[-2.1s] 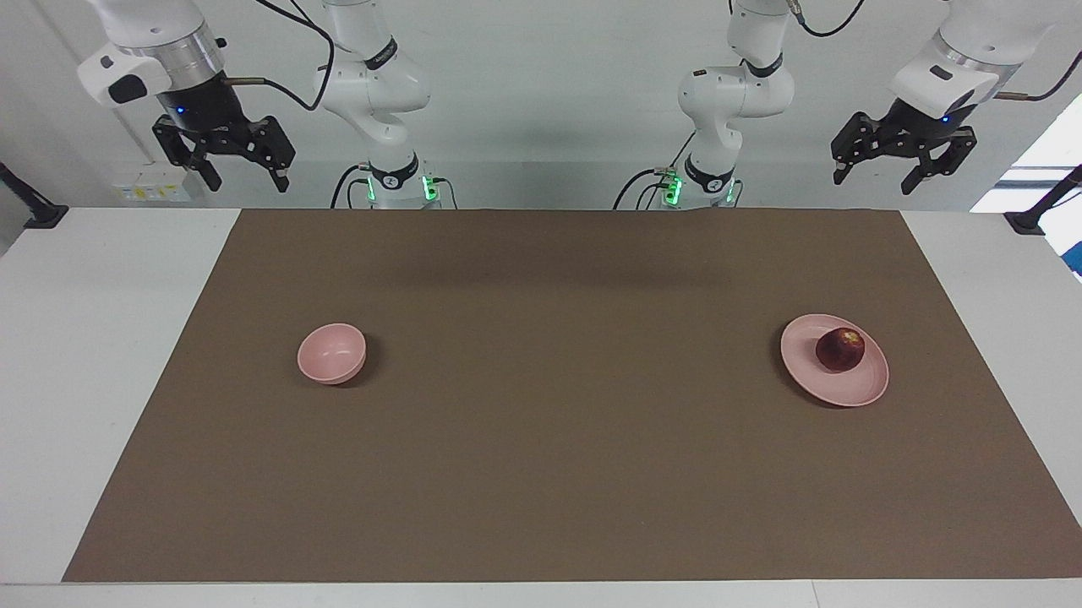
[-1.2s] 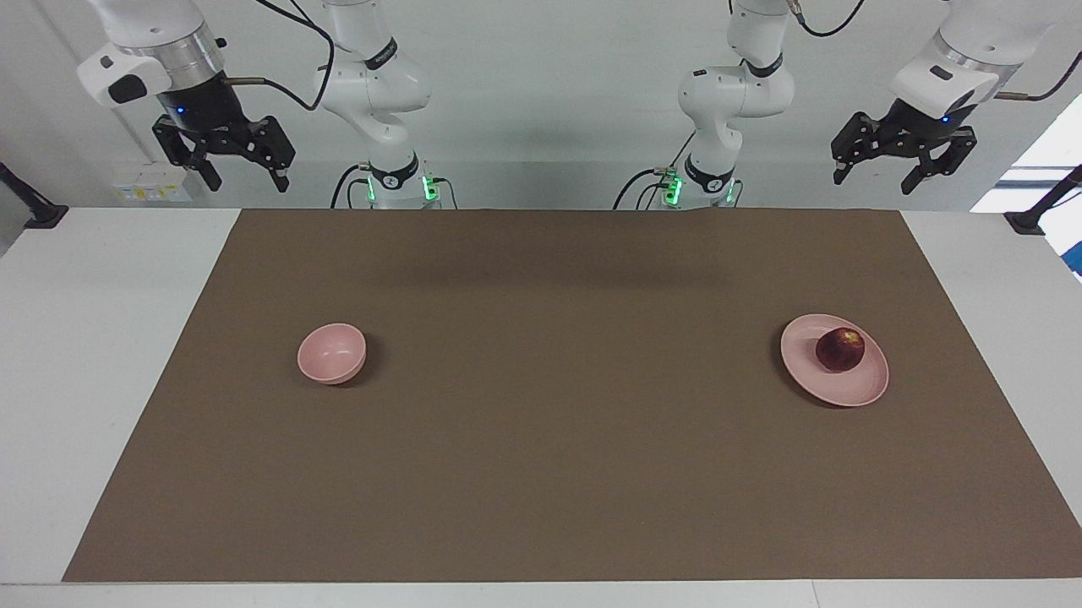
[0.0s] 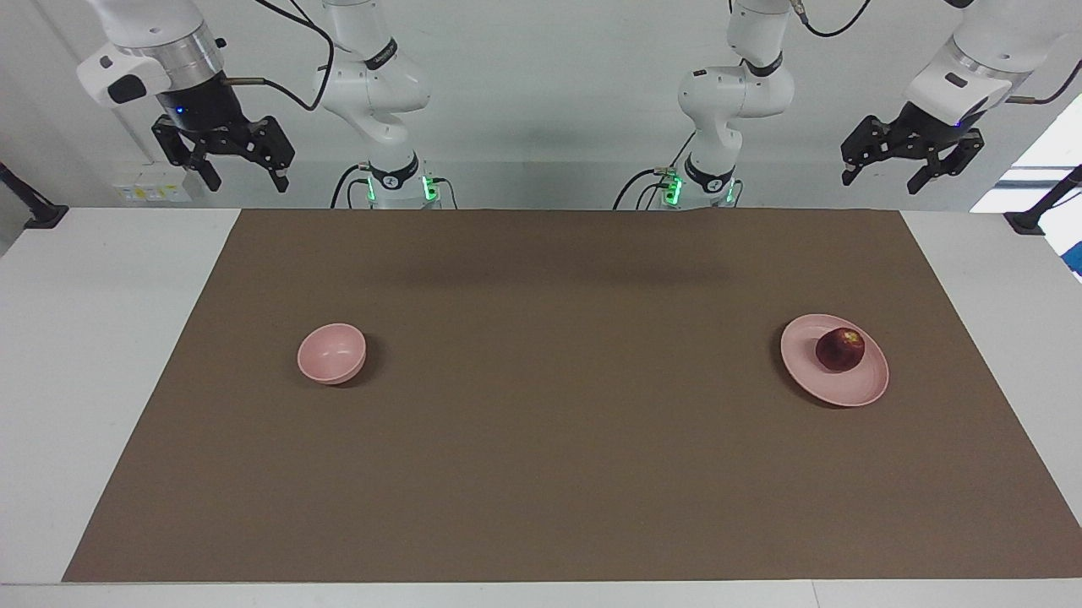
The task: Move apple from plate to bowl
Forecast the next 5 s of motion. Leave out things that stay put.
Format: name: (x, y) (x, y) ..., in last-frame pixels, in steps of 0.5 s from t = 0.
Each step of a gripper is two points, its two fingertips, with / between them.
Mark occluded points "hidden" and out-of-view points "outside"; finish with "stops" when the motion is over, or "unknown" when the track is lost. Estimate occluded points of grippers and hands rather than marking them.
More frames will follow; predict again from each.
dark red apple: (840, 350) (840, 350) (840, 350) (840, 350) (840, 350) (840, 350) (835, 347) (804, 328) (719, 293) (645, 279) (598, 274)
robot's left gripper: (849, 180)/(910, 188) (839, 184)/(899, 192) (833, 233)/(890, 240) (835, 289)/(888, 294) (831, 336)/(880, 338) (825, 347)/(872, 348) (827, 350)/(860, 351) (802, 320)/(837, 324) (709, 287)/(740, 294) (640, 269)/(665, 281) (601, 264)/(620, 278)
robot's right gripper: (219, 186)/(282, 188) (219, 186)/(282, 188) (219, 186)/(282, 188) (219, 186)/(282, 188) (219, 186)/(282, 188) (219, 186)/(282, 188) (219, 186)/(282, 188) (219, 186)/(282, 188) (223, 189)/(285, 190) (292, 217)/(342, 223) (375, 236)/(404, 253)

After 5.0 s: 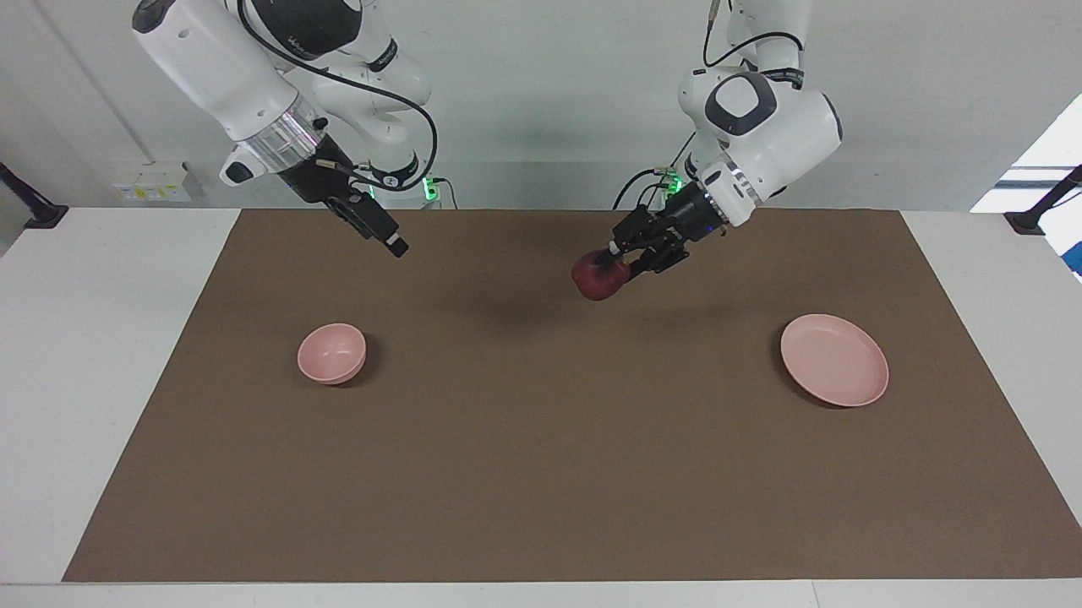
dark red apple: (598, 274) (566, 272) (560, 272) (559, 272) (557, 271) (557, 271) (558, 272) (551, 275) (491, 269) (392, 278) (335, 314)
robot's left gripper: (602, 264)/(621, 278) (572, 258)/(588, 274) (564, 256)/(580, 273) (565, 256)/(581, 273) (560, 254)/(576, 271) (561, 255)/(578, 272) (562, 256)/(579, 273) (563, 247)/(586, 272) (577, 257)/(599, 279) (624, 270)/(657, 287) (732, 287)/(780, 294)
robot's right gripper: (374, 236)/(403, 252) (451, 244)/(467, 270) (497, 242)/(518, 272) (510, 244)/(539, 267) (529, 266)/(560, 289) (542, 264)/(572, 285) (544, 267)/(570, 285) (537, 271)/(562, 290) (486, 266)/(512, 282) (364, 265)/(400, 272) (307, 327)/(349, 329)

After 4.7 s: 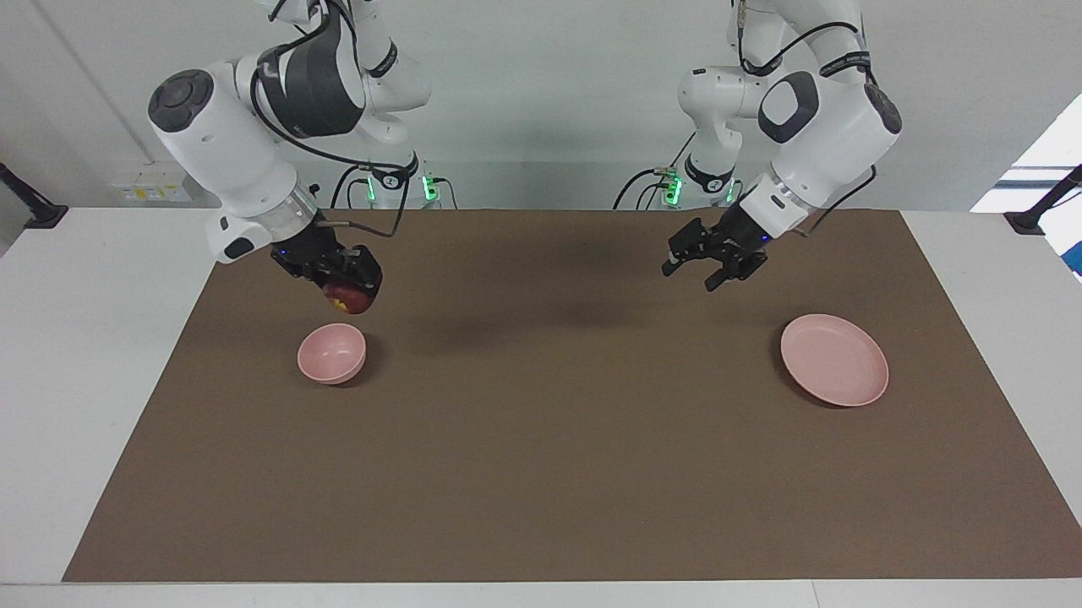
dark red apple: (350, 289) (325, 331) (323, 350) (327, 354) stops
robot's left gripper: (670, 274)/(710, 288) (777, 287)/(828, 292) (844, 234)/(906, 239) (842, 192)/(907, 199) (842, 188)/(908, 195) stops
robot's right gripper: (330, 292)/(371, 296) (299, 340)/(340, 340) (305, 352)/(345, 353) (310, 354)/(349, 355) (314, 355)/(352, 356) (316, 356)/(354, 357) (317, 358)/(354, 359) (317, 358)/(354, 359) (311, 356)/(358, 358) (300, 353)/(349, 354) (262, 293)/(318, 296)

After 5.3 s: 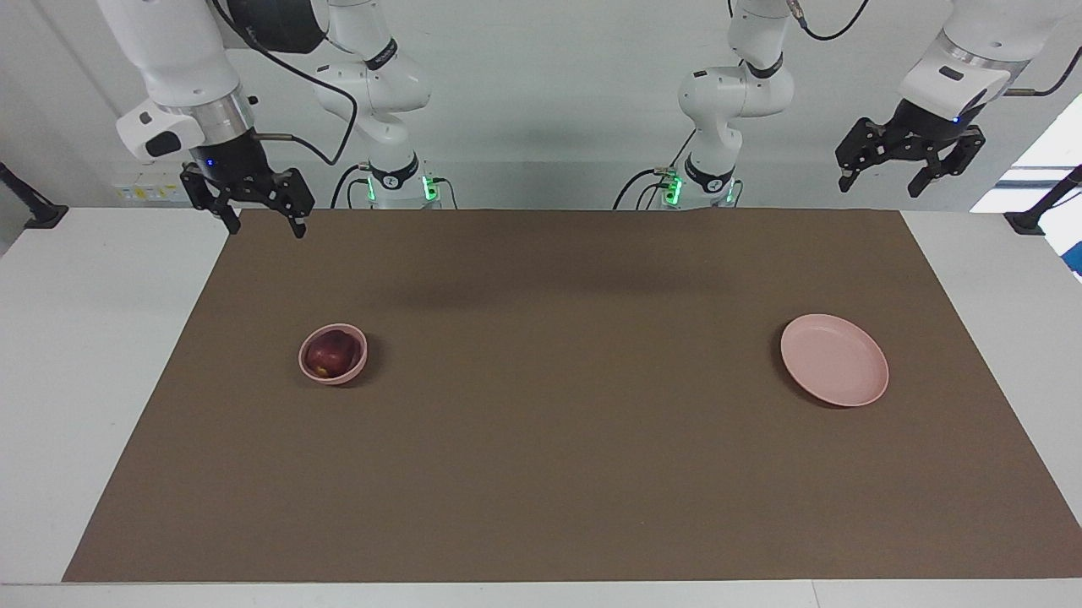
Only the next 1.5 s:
robot's right gripper: (239, 231)/(300, 235) (230, 201)/(292, 205) (231, 201)/(294, 204) (231, 195)/(295, 196)

